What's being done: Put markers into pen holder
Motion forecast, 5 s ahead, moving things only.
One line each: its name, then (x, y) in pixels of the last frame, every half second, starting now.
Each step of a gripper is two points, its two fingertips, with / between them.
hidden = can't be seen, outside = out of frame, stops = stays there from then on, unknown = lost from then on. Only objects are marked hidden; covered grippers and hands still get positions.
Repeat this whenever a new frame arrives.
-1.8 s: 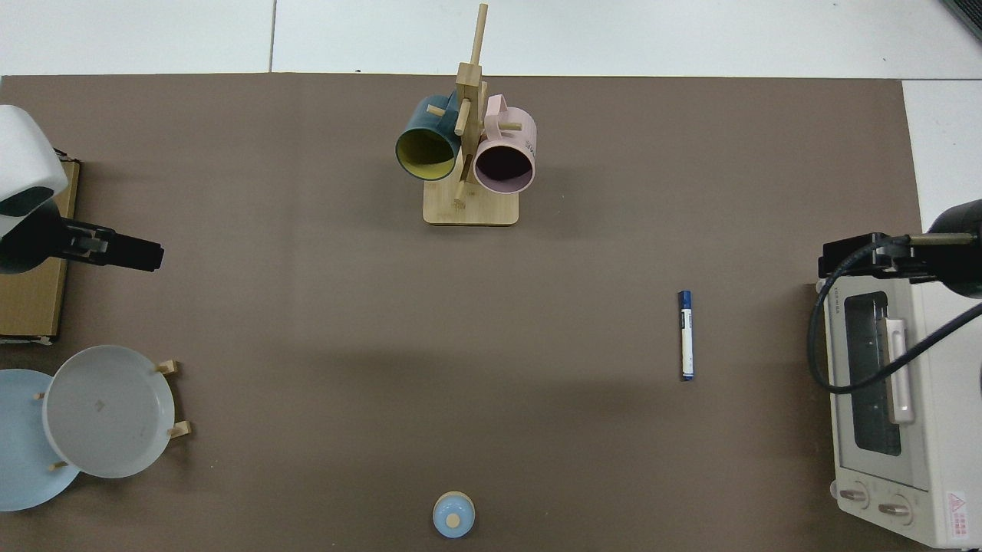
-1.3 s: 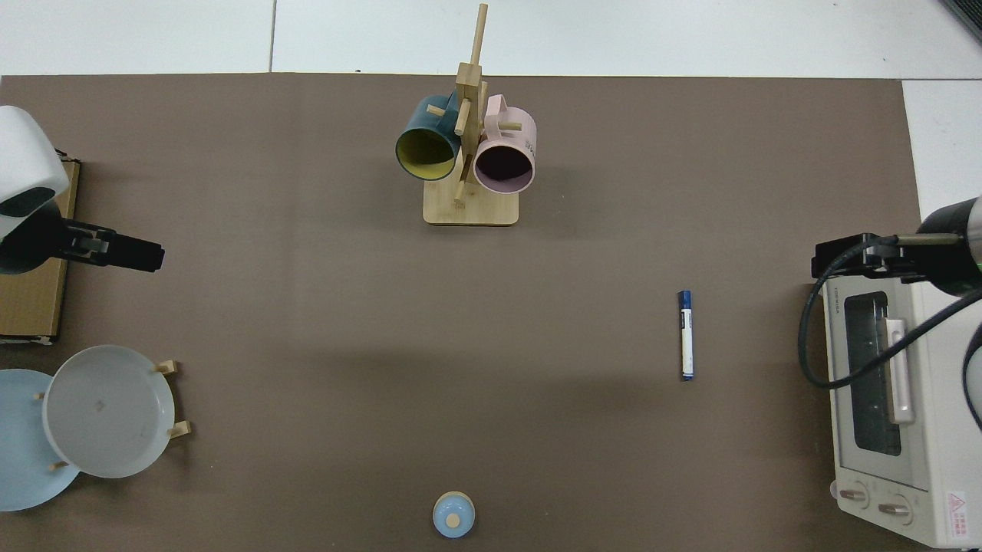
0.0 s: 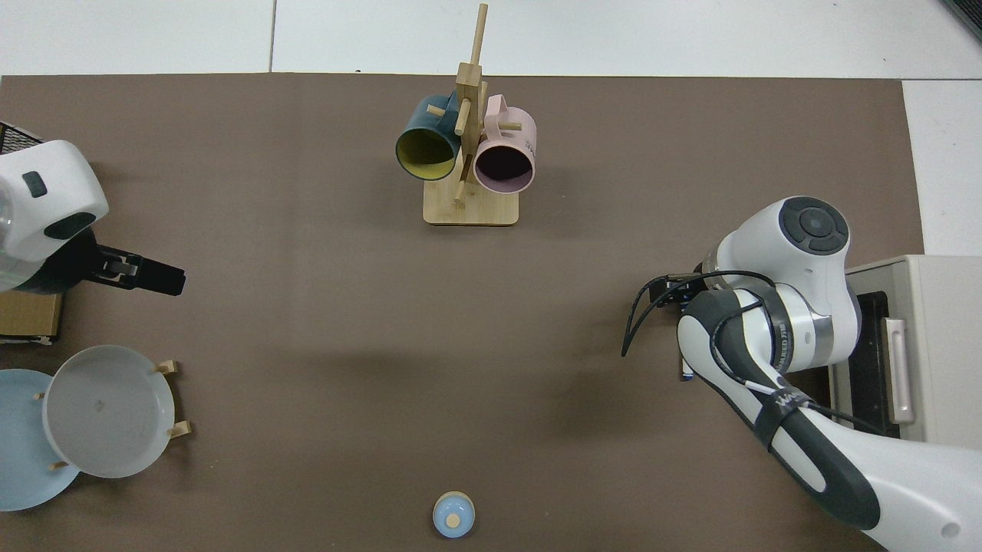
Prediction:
white marker with blue cap: (686, 334) (686, 334) (684, 334) (671, 317) (634, 304) (503, 304) (434, 313) (414, 316) (388, 336) stops
robot's left gripper: (177, 285)/(101, 269) (179, 287)/(102, 271) (180, 286)/(104, 271) (193, 290)/(128, 253) (210, 301)/(174, 236) (259, 307)/(233, 242) (328, 334)/(301, 269) (381, 360)/(353, 296) (386, 363)/(363, 312) (377, 359)/(362, 323) (376, 354)/(370, 341)
robot's right gripper: (711, 304)/(659, 302) (701, 313)/(669, 311) (689, 312)/(680, 311) (676, 293)/(666, 289) (617, 290)/(608, 282) (527, 294)/(522, 283) (462, 313)/(460, 301) (437, 326)/(435, 314) (422, 341)/(419, 328) stops

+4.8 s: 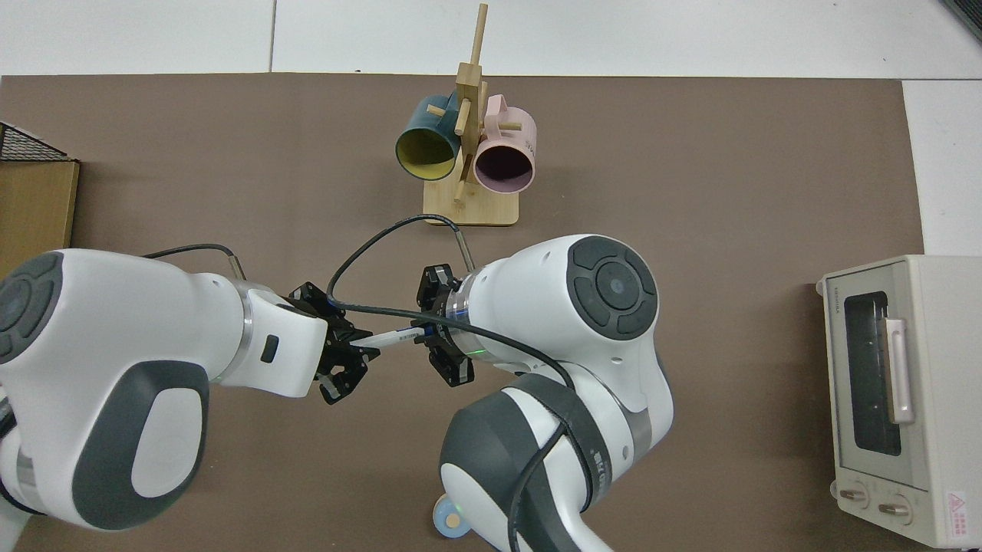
white marker with blue cap: (382, 339) (380, 337) (374, 333) (340, 325) (268, 312) (107, 286) (3, 248) hidden hidden hidden hidden
robot's left gripper: (376, 353)/(369, 338) (370, 353)/(365, 340) (353, 350)/(348, 337) (305, 338)/(300, 325) (208, 325)/(201, 313) (56, 307)/(50, 293) outside outside outside outside outside
robot's right gripper: (421, 338)/(419, 326) (424, 349)/(415, 314) (526, 350)/(485, 290) (696, 314)/(626, 298) (793, 280)/(719, 287) (828, 261)/(750, 266) (834, 261)/(756, 264) stops

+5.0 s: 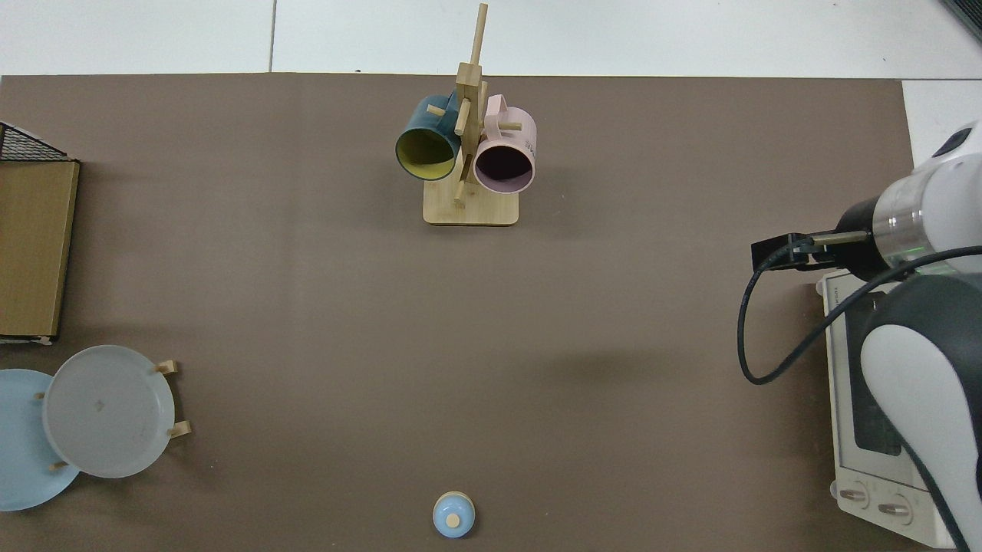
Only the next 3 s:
robot's left gripper: outside outside (130, 257)/(53, 228) (163, 255)/(77, 247) (179, 266)/(92, 257) stops

